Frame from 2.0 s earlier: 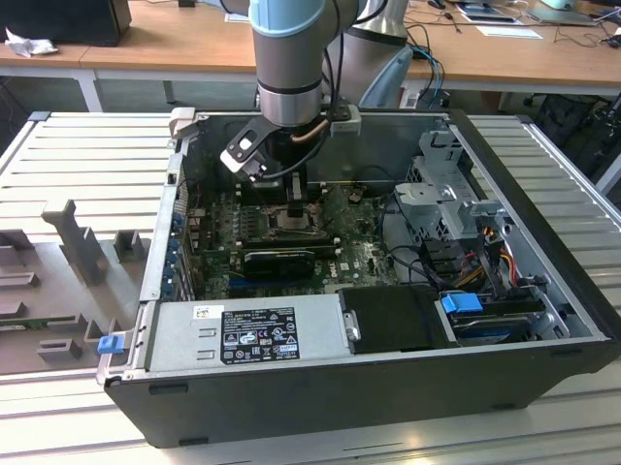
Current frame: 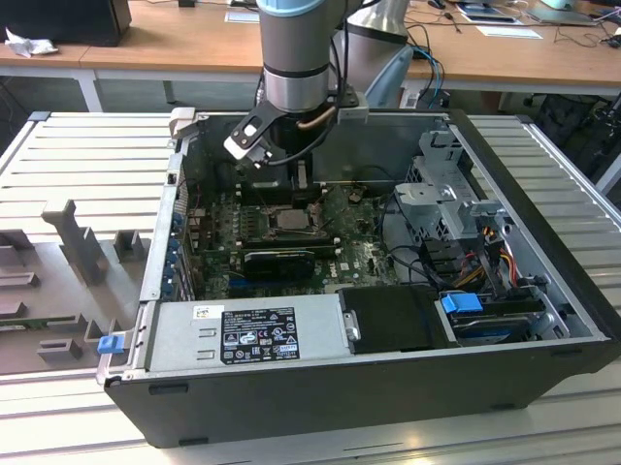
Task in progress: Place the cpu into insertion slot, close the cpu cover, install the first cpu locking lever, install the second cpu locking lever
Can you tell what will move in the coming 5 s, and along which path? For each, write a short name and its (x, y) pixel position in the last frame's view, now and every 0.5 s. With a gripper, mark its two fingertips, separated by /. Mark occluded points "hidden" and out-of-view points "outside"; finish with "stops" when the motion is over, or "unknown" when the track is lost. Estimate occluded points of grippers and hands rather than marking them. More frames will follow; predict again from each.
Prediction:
gripper: (301, 208)/(301, 207) (303, 205)/(303, 205) (304, 199)/(304, 199) (307, 196)/(307, 196) (319, 192)/(319, 192) (326, 192)/(326, 192) (333, 192)/(333, 191) (339, 192)/(339, 191) (343, 192)/(342, 191) (348, 192)/(348, 192) (354, 193)/(354, 193)

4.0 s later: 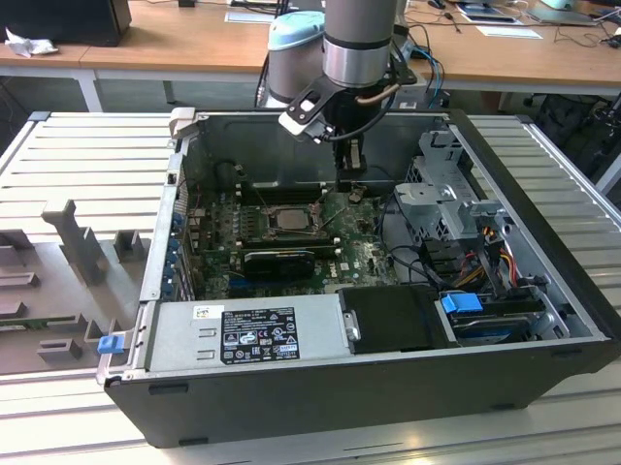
gripper: (343, 192)/(342, 191) (348, 192)/(348, 192) (354, 193)/(354, 193) (354, 198)/(353, 197) (352, 200)/(352, 200) (350, 200)/(350, 200) (348, 200)/(348, 200) (347, 200)/(347, 200) (346, 200)/(346, 200) (344, 200)/(344, 200) (341, 200)/(341, 200)

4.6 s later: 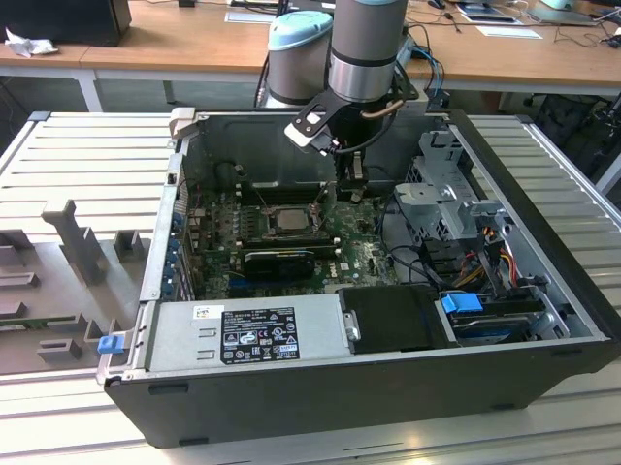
metal CPU socket cover: (322, 202) (321, 202) (320, 202) (319, 202) (317, 201) (316, 201) (315, 201) (314, 201) (301, 212) (292, 220) (292, 220)
gripper: (343, 200)/(343, 200) (341, 200)/(340, 200) (337, 200)/(337, 200) (336, 200)/(336, 200) (334, 200)/(334, 200) (333, 200)/(333, 200) (331, 200)/(331, 200) (327, 201)/(327, 200) (322, 201)/(321, 200) (318, 205)/(318, 204) (311, 208)/(311, 207)

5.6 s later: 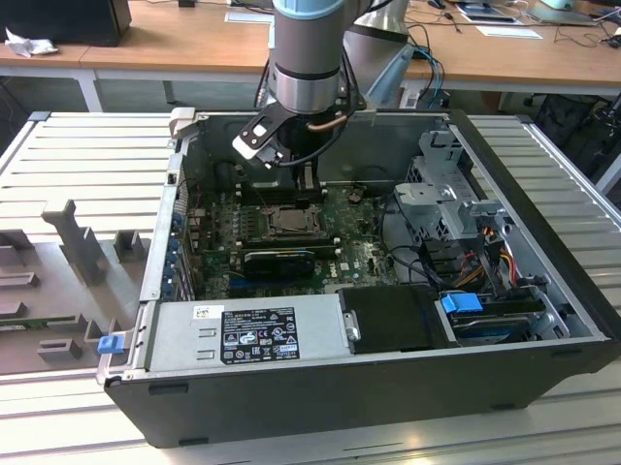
gripper: (302, 208)/(302, 208) (296, 208)/(296, 208) (291, 208)/(291, 208) (291, 203)/(291, 203) (292, 198)/(292, 198) (292, 195)/(292, 195) (292, 186)/(292, 185) stops

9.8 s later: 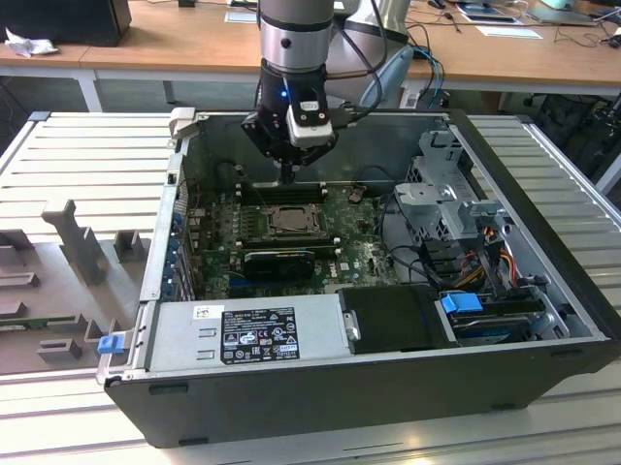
gripper: (288, 183)/(287, 183) (287, 185)/(287, 184) (287, 185)/(286, 185) (287, 186)/(286, 186) (286, 186)/(286, 186) (282, 186)/(282, 187) (275, 186)/(275, 186) (273, 184)/(272, 184) (267, 184)/(267, 184) stops

